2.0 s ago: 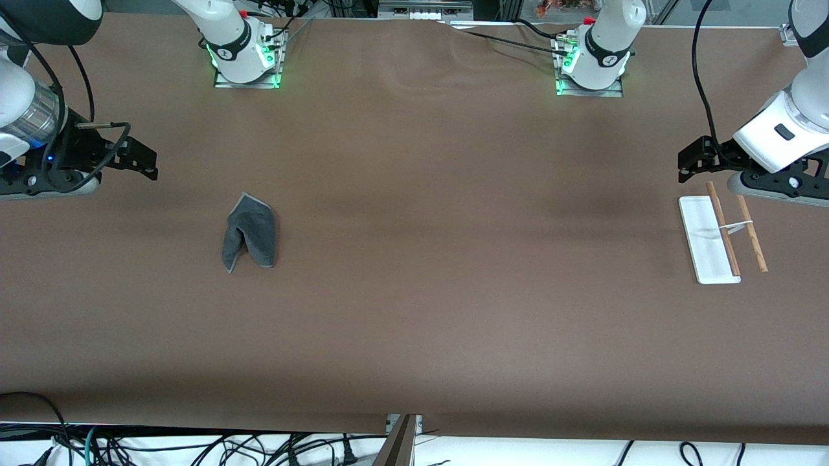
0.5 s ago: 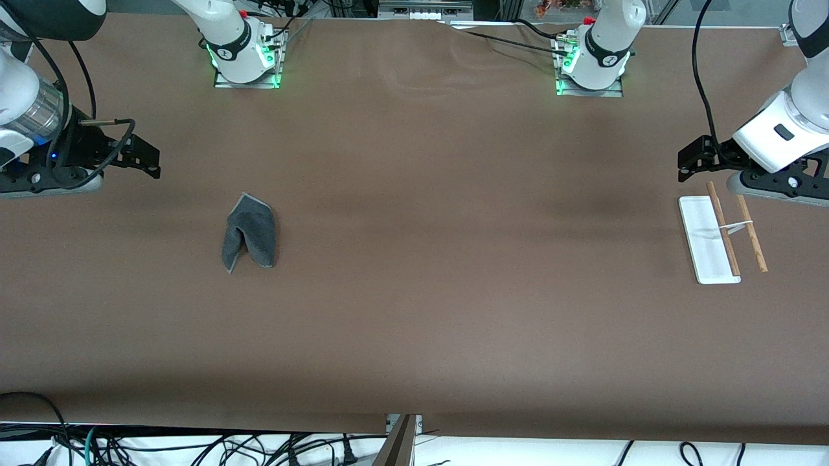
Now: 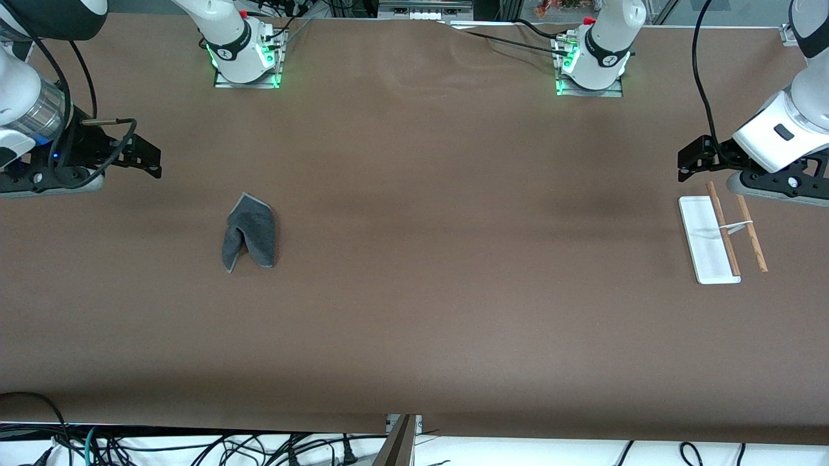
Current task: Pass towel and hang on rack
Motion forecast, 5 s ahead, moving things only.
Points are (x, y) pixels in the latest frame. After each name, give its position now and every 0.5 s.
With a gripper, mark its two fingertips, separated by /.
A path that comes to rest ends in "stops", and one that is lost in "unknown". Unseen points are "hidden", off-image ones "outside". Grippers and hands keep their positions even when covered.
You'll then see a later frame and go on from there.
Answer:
robot's right gripper: (105, 178)/(157, 174) (108, 175)/(160, 171) (110, 174)/(161, 170) (115, 174)/(167, 170) (130, 188)/(180, 182) (164, 212)/(207, 207) (185, 238)/(224, 234) (194, 251)/(229, 246) (197, 258)/(231, 252) (204, 261)/(235, 256) (213, 264)/(238, 259)

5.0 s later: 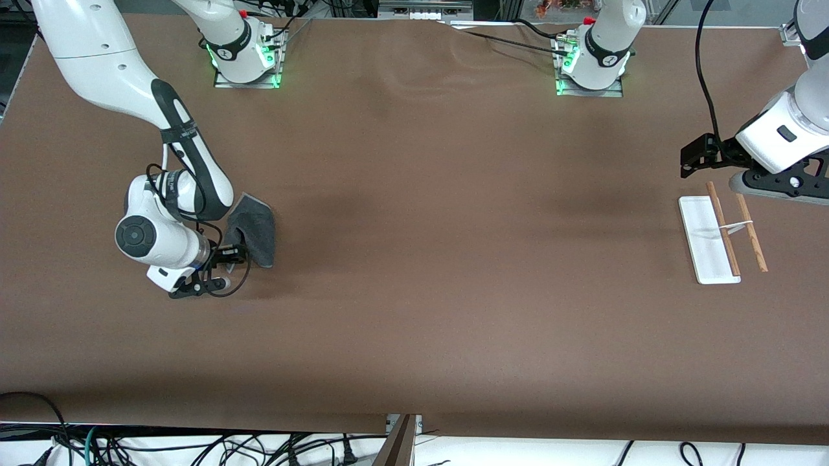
gray and pink towel: (250, 233) (250, 233) (251, 241) (260, 245) (310, 220) (360, 195) (409, 172) (455, 156) (500, 139) (530, 129) (531, 129)
robot's left gripper: (684, 173)/(737, 181) (684, 173)/(737, 181) (684, 173)/(737, 181) (684, 173)/(737, 181) (683, 171)/(735, 179) (632, 167)/(676, 180) (583, 170)/(603, 196) (557, 184)/(558, 224) (549, 175)/(531, 214) (544, 169)/(523, 205) (536, 167)/(513, 200)
robot's right gripper: (213, 264)/(238, 259) (221, 263)/(234, 261) (222, 262)/(223, 262) (206, 237)/(207, 236) (235, 194)/(236, 194) (301, 163)/(301, 163) (398, 145)/(399, 146) (479, 122)/(480, 122) (525, 93)/(525, 93) (536, 89)/(537, 90) (539, 92)/(540, 92)

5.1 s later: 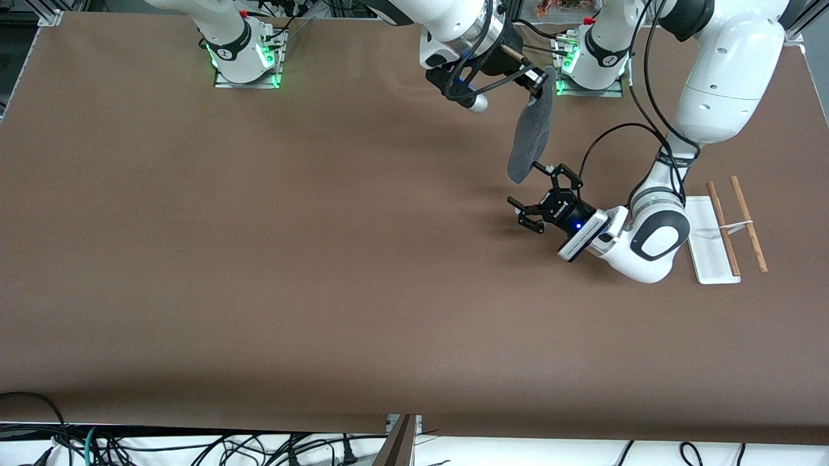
gray and pink towel: (532, 129) (529, 128) (530, 126) (535, 131) (553, 157) (594, 179) (684, 192) (750, 207) (755, 219) (746, 216) (728, 222)
robot's left gripper: (534, 165)/(510, 197) (523, 150)/(501, 172) (510, 158)/(508, 160) (514, 160)/(513, 161) (524, 165)/(523, 166) (591, 171)/(591, 172) (708, 173)/(707, 174) (768, 196)/(768, 197) (771, 209)/(771, 210) (751, 214)/(751, 215) (758, 208)/(764, 224)
robot's right gripper: (540, 92)/(540, 92) (541, 93)/(541, 93) (541, 93)/(541, 93) (540, 93)/(544, 95) (524, 89)/(551, 110) (463, 126)/(488, 156) (335, 136)/(367, 159) (193, 131)/(240, 133) (97, 133)/(152, 129) (89, 137)/(141, 134) (89, 137)/(142, 134)

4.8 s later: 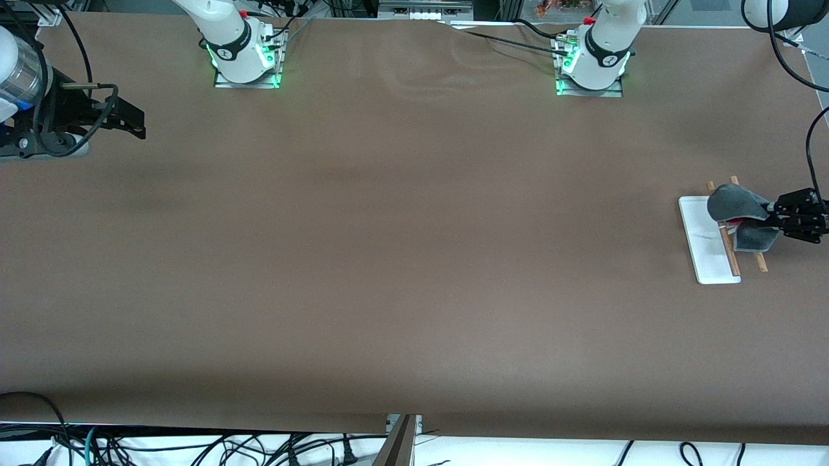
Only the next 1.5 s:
gray and pink towel: (742, 216) (698, 233) (667, 233) (663, 233)
robot's left gripper: (752, 211)/(755, 220) (776, 201)/(788, 230) (792, 197)/(809, 228) (744, 203)/(781, 230)

